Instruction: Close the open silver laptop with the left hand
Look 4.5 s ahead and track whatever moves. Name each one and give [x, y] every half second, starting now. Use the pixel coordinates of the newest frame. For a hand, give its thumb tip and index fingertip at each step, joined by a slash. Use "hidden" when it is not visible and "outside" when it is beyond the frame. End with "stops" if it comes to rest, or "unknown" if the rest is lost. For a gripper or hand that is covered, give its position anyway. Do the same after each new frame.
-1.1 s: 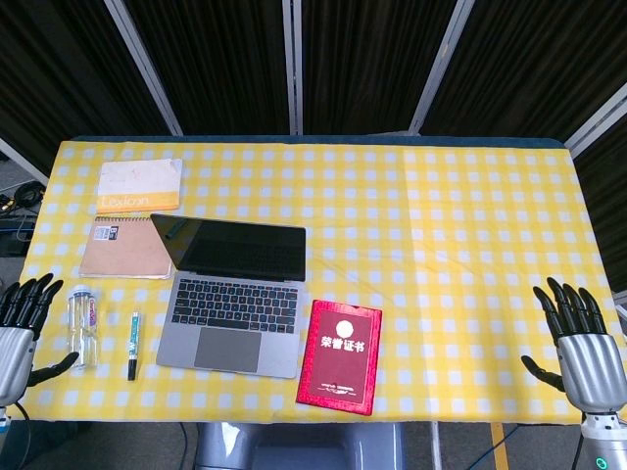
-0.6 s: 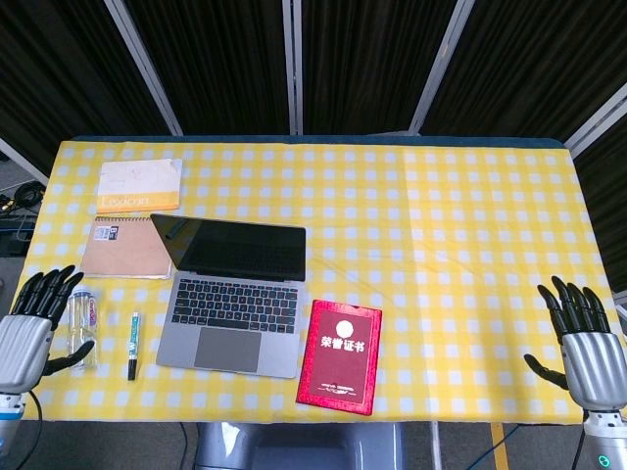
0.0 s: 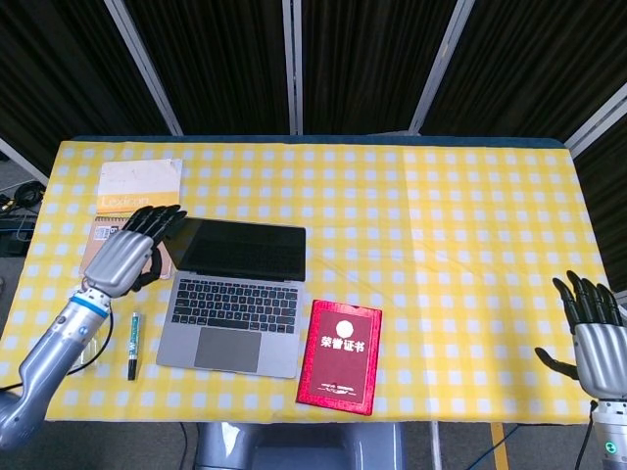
silver laptop: [233, 297] [233, 297] [232, 302] [230, 312] [230, 322] stops
left hand: [156, 249]/[186, 212] [194, 243]/[225, 205] [190, 259]/[219, 229] [183, 269]/[211, 247] [183, 281]/[211, 274] [186, 303]/[214, 301] [193, 324]/[219, 324] [206, 337]/[229, 341] [212, 343]/[232, 348] [212, 336]/[235, 340]
right hand: [536, 349]/[555, 279] [546, 345]/[568, 275] [547, 345]/[570, 274] [546, 346]/[569, 275] [546, 346]/[569, 275] [546, 346]/[570, 276] [547, 346]/[572, 276] stops

